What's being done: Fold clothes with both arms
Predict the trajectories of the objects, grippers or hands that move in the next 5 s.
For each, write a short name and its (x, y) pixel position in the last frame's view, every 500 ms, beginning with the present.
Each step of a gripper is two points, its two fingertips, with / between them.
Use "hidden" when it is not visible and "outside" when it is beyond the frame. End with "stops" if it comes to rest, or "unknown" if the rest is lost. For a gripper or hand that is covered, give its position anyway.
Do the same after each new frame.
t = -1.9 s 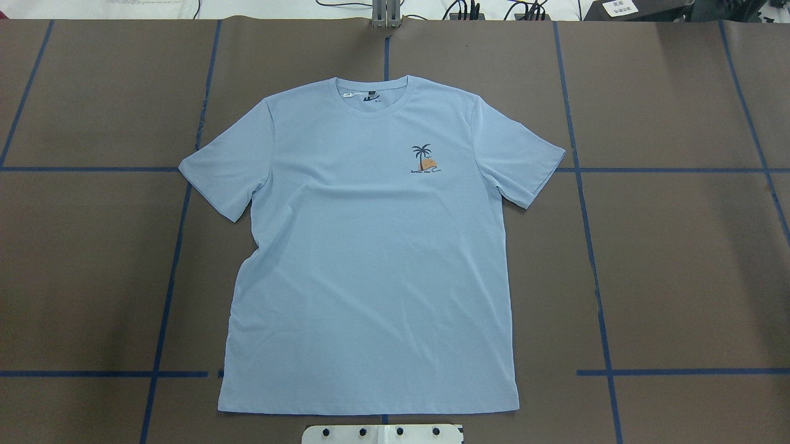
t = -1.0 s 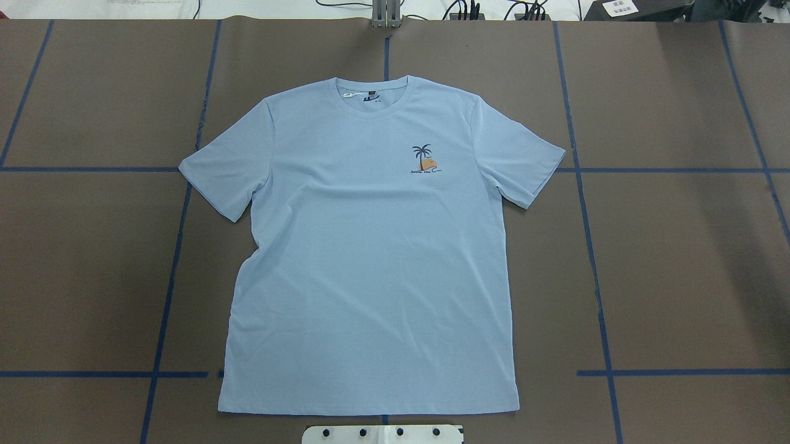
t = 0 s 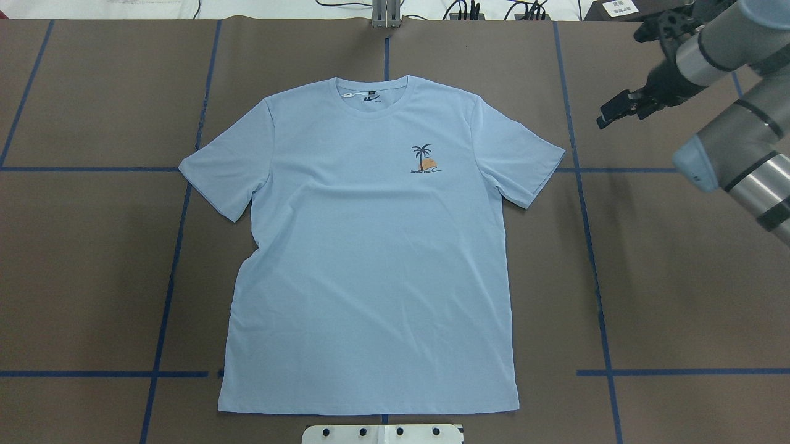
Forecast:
robot's left gripper: outside outside outside outside outside outside outside outside outside outside outside/(19, 73)
robot's right gripper: (599, 125)/(636, 116) (535, 141)/(573, 135) (530, 155)/(568, 149) (536, 157)/(568, 152) (543, 155)/(557, 153) (541, 147)/(542, 147) (495, 140)/(496, 140) (434, 110)/(435, 110) (417, 113)/(419, 113) (402, 114)/(428, 113) (408, 110)/(450, 110)

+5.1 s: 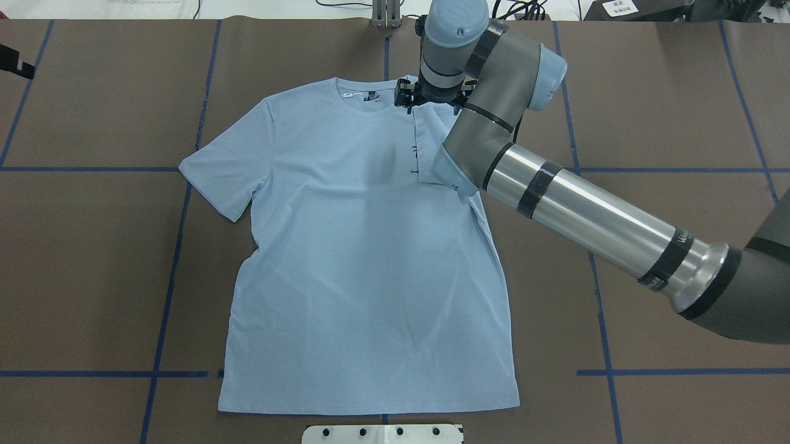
robot's left gripper: outside/(33, 76) (97, 112)/(142, 106) (158, 148)/(201, 138) (173, 162)/(212, 152) (170, 166)/(204, 157) (174, 166)/(199, 160) (190, 161)/(195, 160) (193, 151)/(194, 151) (217, 131)/(218, 131) (288, 157)/(289, 157) (314, 120)/(315, 119)
robot's right gripper: (412, 111)/(454, 112) (459, 127)/(508, 125) (496, 144)/(546, 138) (500, 151)/(549, 146) (492, 148)/(541, 145) stops

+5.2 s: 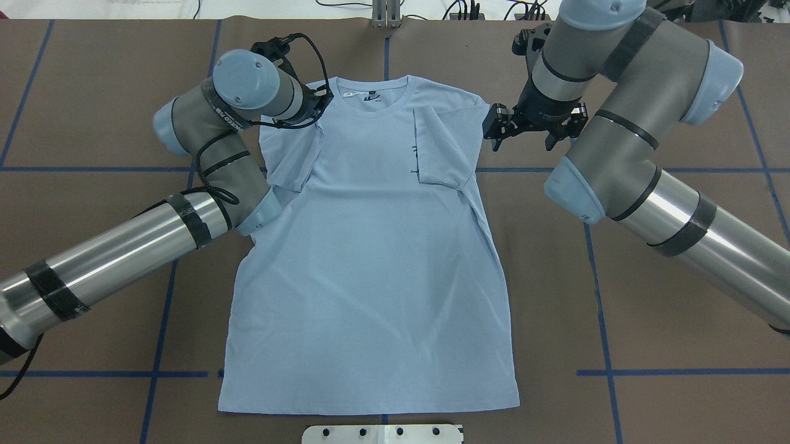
robot's left gripper: (316, 114)/(317, 113) (309, 114)/(336, 103) (279, 140)/(319, 129) (218, 173)/(265, 167) (183, 195)/(231, 189) (180, 206)/(229, 199) (183, 213)/(232, 205) (182, 214)/(231, 206) (181, 214)/(230, 207) (182, 216)/(231, 208) (214, 296)/(262, 279)
robot's right gripper: (496, 148)/(545, 147) (498, 151)/(547, 150) (495, 158)/(544, 157) (476, 231)/(525, 234) (461, 323)/(510, 330) (478, 376)/(528, 383) (488, 389)/(538, 396) (491, 391)/(534, 396) (503, 393)/(520, 395) (508, 393)/(510, 393) (502, 387)/(503, 387)

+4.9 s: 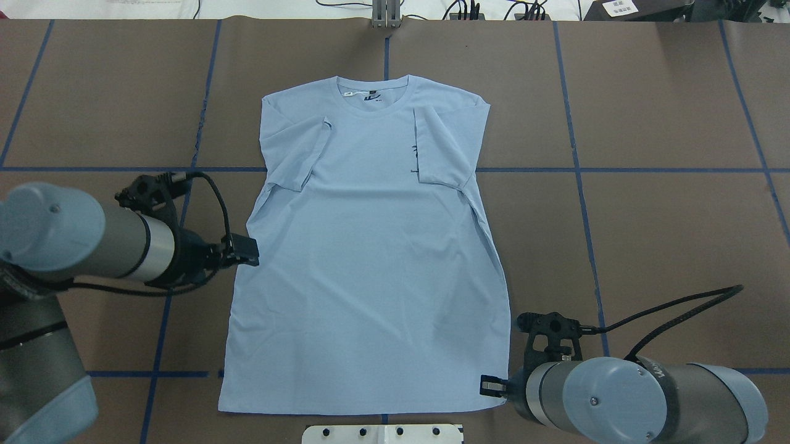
light blue T-shirt: (370, 253) (370, 253) (370, 253) (370, 253) (370, 253) (370, 253) (371, 256) (374, 267) (380, 286) (382, 289) (380, 254)
robot's left gripper: (208, 278)/(256, 262) (222, 371)/(269, 351) (207, 393)/(255, 375) (205, 402)/(250, 386) (214, 401)/(242, 391) (229, 397)/(231, 396) (226, 400)/(226, 400) (220, 422)/(221, 421) outside (208, 426)/(209, 426) (211, 325)/(212, 325)
robot's right gripper: (502, 388)/(503, 388) (498, 384)/(499, 384) (496, 382)/(497, 382) (497, 380)/(498, 380) (498, 377)/(500, 377) (501, 374)/(502, 375) (510, 370)/(511, 370) (540, 410)/(542, 410) outside (564, 386)/(565, 386) (540, 289)/(541, 289)

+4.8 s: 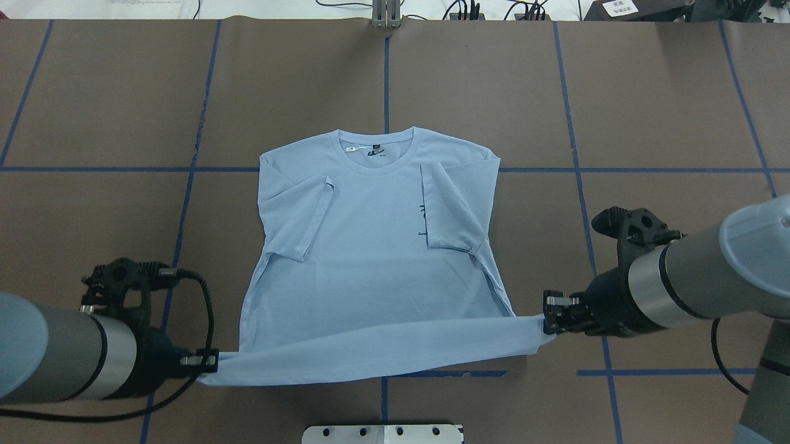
light blue T-shirt: (379, 263) (379, 243) (375, 225) (376, 222) stops
robot's left gripper: (205, 369)/(206, 369) (223, 269)/(224, 269) (219, 193)/(219, 192) (229, 161)/(230, 161) (243, 154)/(244, 154) (245, 152)/(253, 151) (227, 148)/(268, 142) (226, 144)/(273, 135) (228, 142)/(276, 132) stops
robot's right gripper: (547, 329)/(548, 330) (523, 240)/(524, 240) (516, 179)/(517, 180) (496, 141)/(497, 141) (488, 128)/(489, 128) (486, 127)/(488, 127) (475, 124)/(510, 136) (485, 193)/(528, 205) (475, 262)/(518, 270) (482, 274)/(514, 280) (495, 278)/(513, 281)

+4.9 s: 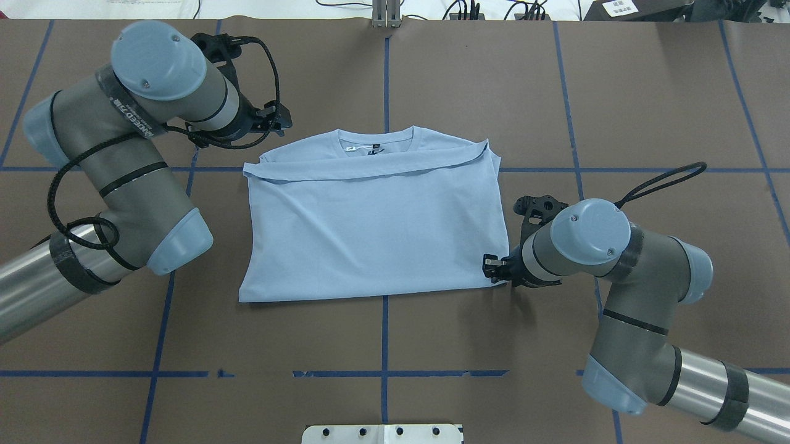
light blue T-shirt: (377, 218) (383, 222) (409, 256) (437, 293) (441, 301) stops
robot's left gripper: (231, 143)/(279, 132) (232, 142)/(280, 131) (234, 143)/(282, 131) (236, 145)/(284, 133) (251, 180)/(299, 165) (278, 295)/(321, 268) (280, 353)/(319, 322) (279, 343)/(312, 317) (275, 342)/(306, 318) (276, 342)/(303, 320) (284, 335)/(297, 325)
robot's right gripper: (494, 278)/(513, 281) (506, 281)/(508, 282) (523, 313)/(524, 313) (542, 409)/(544, 409) (518, 408)/(548, 414) (500, 300)/(550, 317) (502, 267)/(550, 286) stops

